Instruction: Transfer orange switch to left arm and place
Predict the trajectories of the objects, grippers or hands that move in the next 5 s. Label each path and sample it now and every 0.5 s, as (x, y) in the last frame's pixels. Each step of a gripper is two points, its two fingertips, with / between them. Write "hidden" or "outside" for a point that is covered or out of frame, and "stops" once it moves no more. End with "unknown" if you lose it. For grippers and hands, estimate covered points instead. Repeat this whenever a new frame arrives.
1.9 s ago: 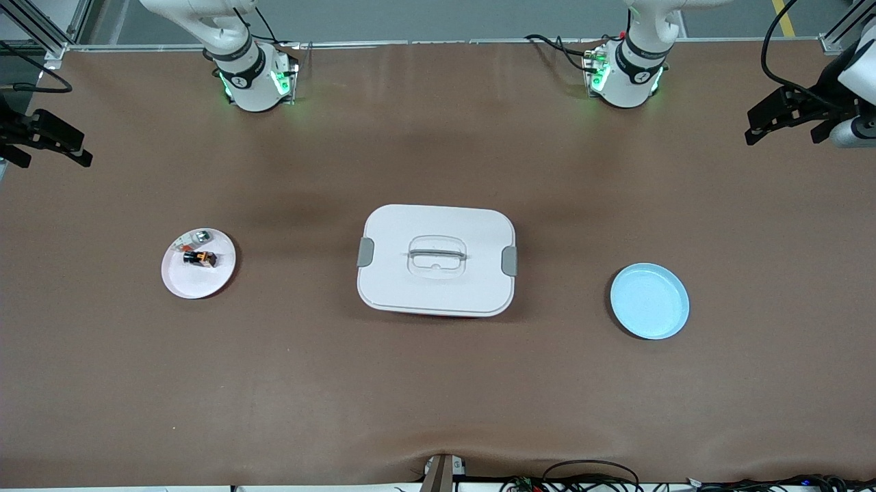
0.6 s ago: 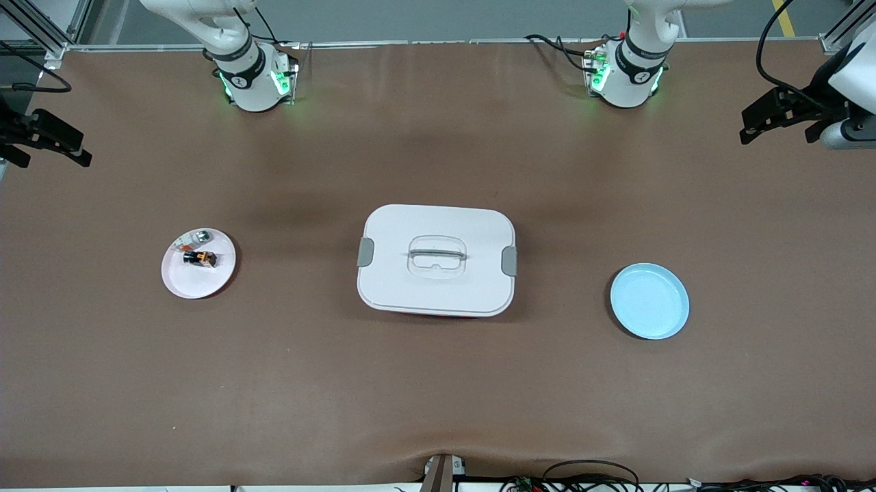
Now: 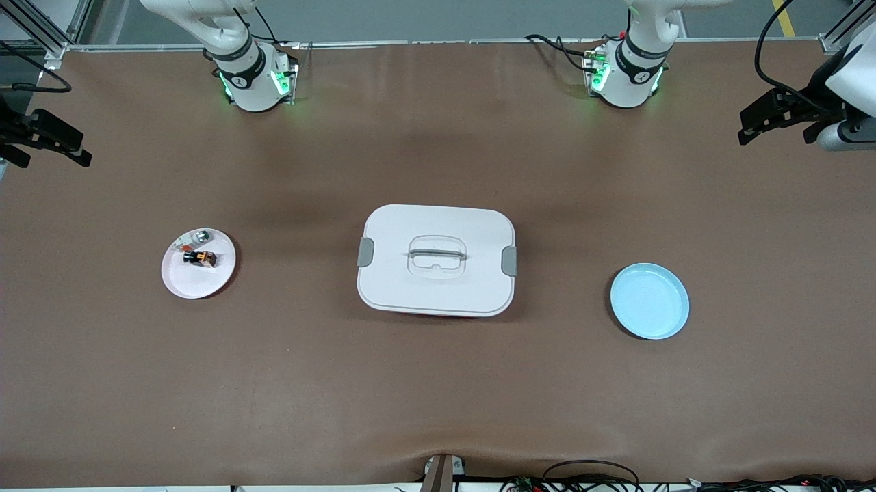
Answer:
robot's left gripper: (742, 140)/(802, 139) (729, 139)/(789, 140) (729, 140)/(789, 140) (729, 140)/(788, 141) (726, 144)/(785, 144) (724, 145)/(781, 146) (724, 148)/(782, 149) stops
robot's right gripper: (31, 163)/(88, 162) (45, 173)/(100, 172) (86, 214)/(135, 214) (121, 233)/(165, 234) (148, 244)/(187, 249) (160, 251)/(198, 256) (168, 252)/(204, 256) (175, 254)/(211, 259) (179, 255)/(214, 259) (180, 255)/(215, 260) (186, 256)/(212, 259)

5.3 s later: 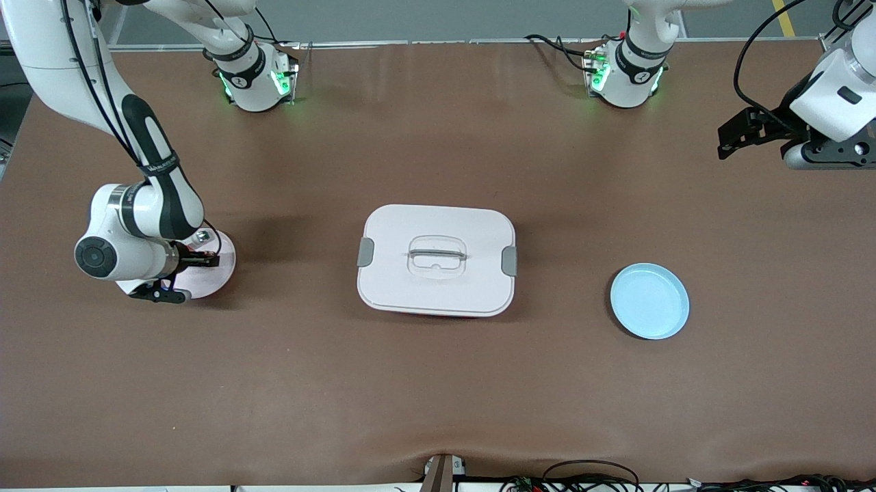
orange and black switch: (200, 258) (193, 249) (186, 239) (223, 222) (296, 199) (368, 175) (427, 172) (482, 173) (497, 173) stops
robot's left gripper: (722, 154)/(779, 155) (721, 160)/(778, 160) (703, 182)/(757, 186) (668, 181)/(719, 190) (626, 169)/(663, 186) (593, 161)/(619, 184) (573, 150)/(592, 172) (548, 143)/(563, 167) (538, 157)/(550, 184) (518, 163)/(532, 190) (507, 168)/(520, 193)
robot's right gripper: (186, 256)/(212, 259) (182, 250)/(208, 253) (161, 234)/(191, 238) (182, 211)/(213, 221) (262, 176)/(289, 195) (354, 152)/(377, 178) (433, 153)/(448, 184) (485, 158)/(493, 191) (499, 154)/(507, 188) stops

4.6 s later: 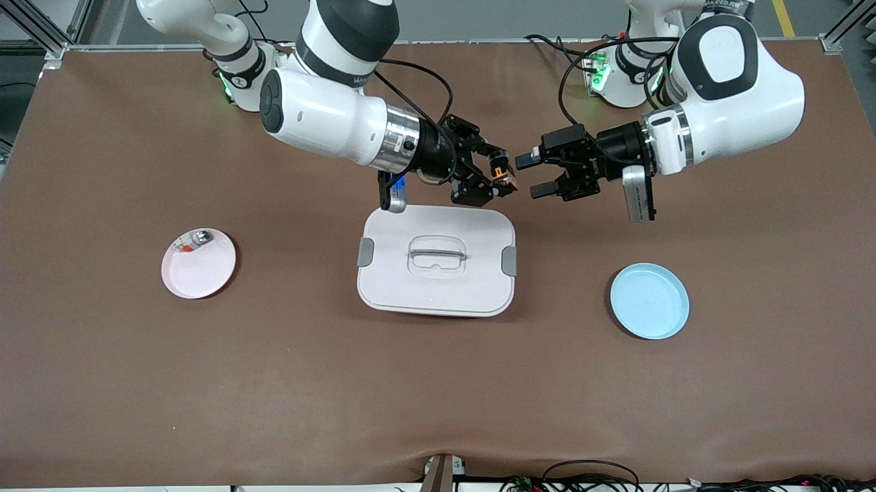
orange and black switch: (502, 171) (502, 170) (502, 169) (502, 168) (503, 171) (523, 188) (570, 225) (609, 249) (644, 268) (660, 280) (658, 287)
robot's left gripper: (517, 165)/(530, 192) (502, 168)/(516, 193) (494, 172)/(505, 189) (495, 175)/(502, 188) (496, 178)/(504, 191) (513, 190)/(523, 203) (556, 226)/(570, 238) (600, 252)/(616, 264) (640, 258)/(651, 274) (658, 272)/(662, 289) (655, 282)/(653, 298)
robot's right gripper: (500, 156)/(508, 190) (500, 156)/(508, 190) (501, 155)/(509, 190) (501, 157)/(509, 191) (498, 149)/(508, 194) (499, 148)/(509, 194) (494, 153)/(504, 199) (468, 161)/(486, 200) (404, 164)/(442, 184) (321, 178)/(368, 183) (258, 182)/(307, 181)

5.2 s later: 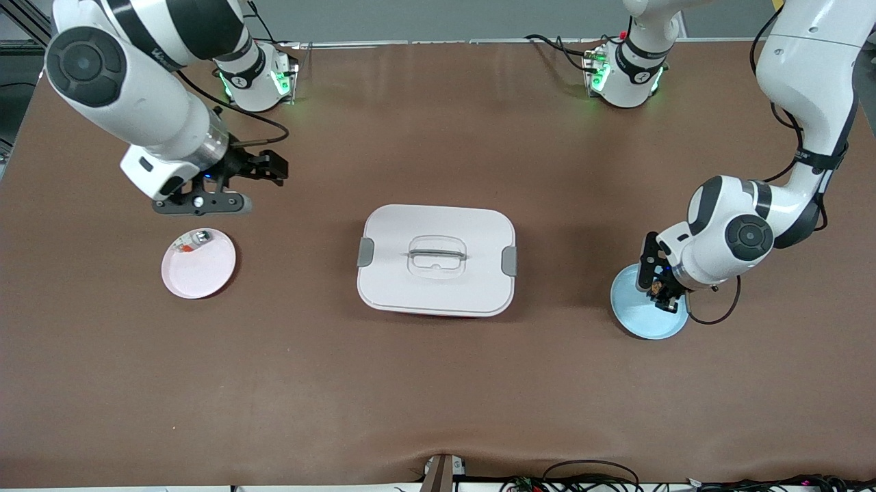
robot's left gripper: (657, 284)/(655, 299) (655, 290)/(653, 305) (644, 292)/(641, 307) (644, 292)/(642, 306) (646, 291)/(645, 306) (645, 278)/(646, 313) (671, 269)/(683, 309) (706, 253)/(746, 286) (715, 238)/(769, 248) (726, 218)/(782, 218) (745, 202)/(806, 200)
robot's right gripper: (230, 182)/(280, 180) (161, 184)/(211, 178) (108, 185)/(158, 181) (73, 179)/(126, 177) (58, 182)/(113, 181) (64, 187)/(117, 185) (53, 185)/(106, 185) (54, 185)/(108, 184) (50, 184)/(104, 184) stops

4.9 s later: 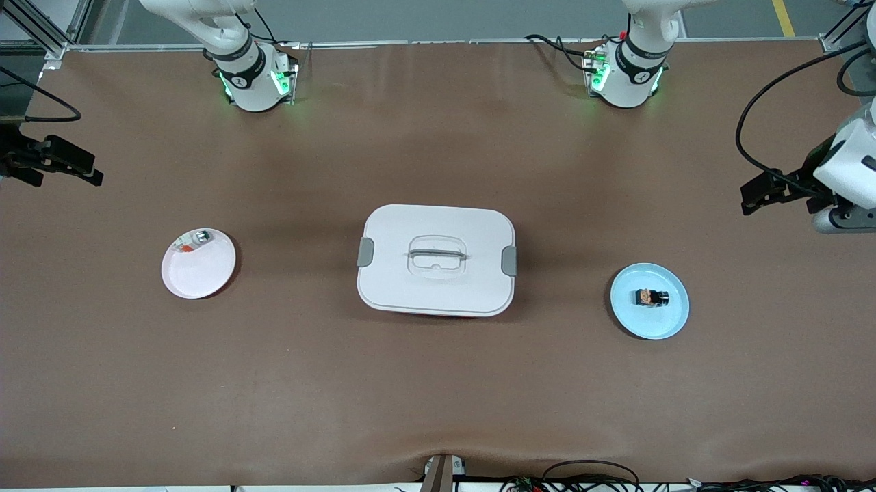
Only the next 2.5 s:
robot's left gripper: (746, 210)/(805, 208) (740, 172)/(802, 172) (738, 157)/(798, 157) (734, 160)/(791, 156) stops

